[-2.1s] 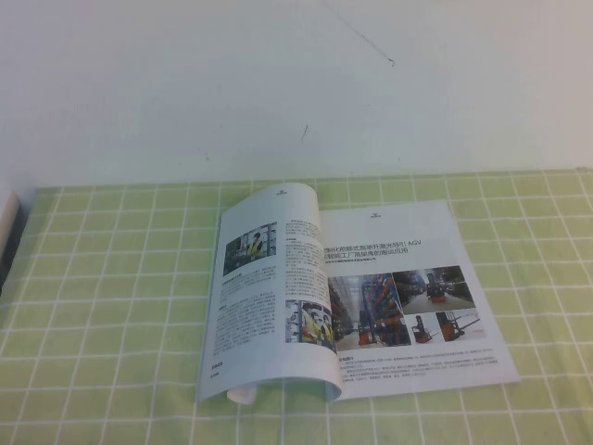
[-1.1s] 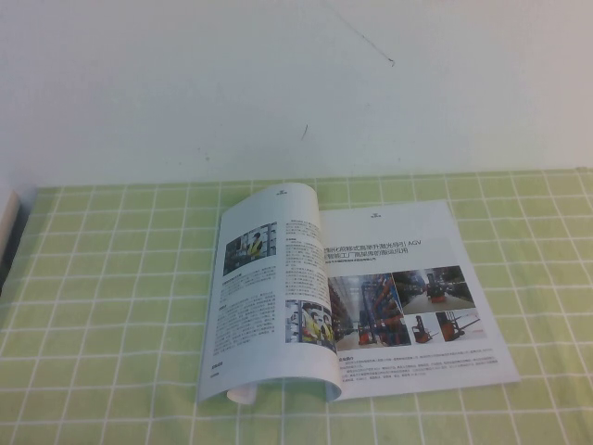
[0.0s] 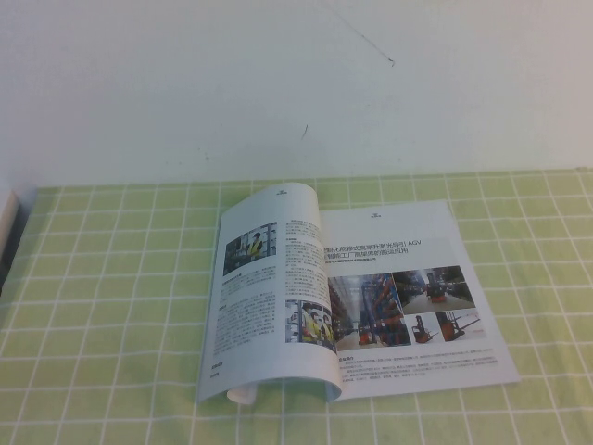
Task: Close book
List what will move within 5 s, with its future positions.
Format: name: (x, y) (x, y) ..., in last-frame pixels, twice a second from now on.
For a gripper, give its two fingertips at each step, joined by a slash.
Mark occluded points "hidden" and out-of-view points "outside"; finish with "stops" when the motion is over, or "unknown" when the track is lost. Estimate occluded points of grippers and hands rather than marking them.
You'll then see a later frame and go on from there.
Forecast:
magazine book: (352, 297) (352, 297) (352, 297) (352, 297) (352, 297) (345, 292) (361, 288) (395, 280) (403, 293) stops
left gripper: outside outside outside (189, 320)/(188, 334) (283, 374)/(280, 388) (271, 377)/(271, 389) (264, 352)/(267, 364) (350, 330)/(356, 342) (371, 293)/(376, 306) (187, 193)/(194, 210) (69, 51)/(87, 81)
right gripper: outside outside outside (568, 294)/(573, 309) (473, 329)/(479, 341) (458, 332)/(464, 344) (457, 332)/(463, 344) (457, 332)/(463, 344) (494, 304)/(500, 316) outside outside

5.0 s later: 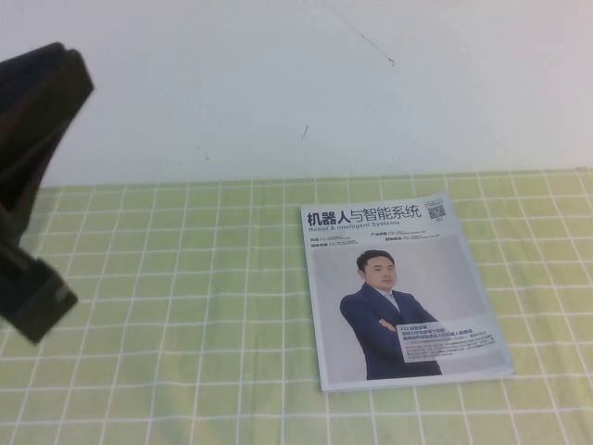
left gripper: (69, 51)/(87, 81) (222, 267)/(233, 290) (171, 283)/(180, 301) (157, 278)/(167, 297) (147, 274)/(157, 293) (107, 261)/(120, 281) outside (8, 398)/(20, 408) outside outside outside

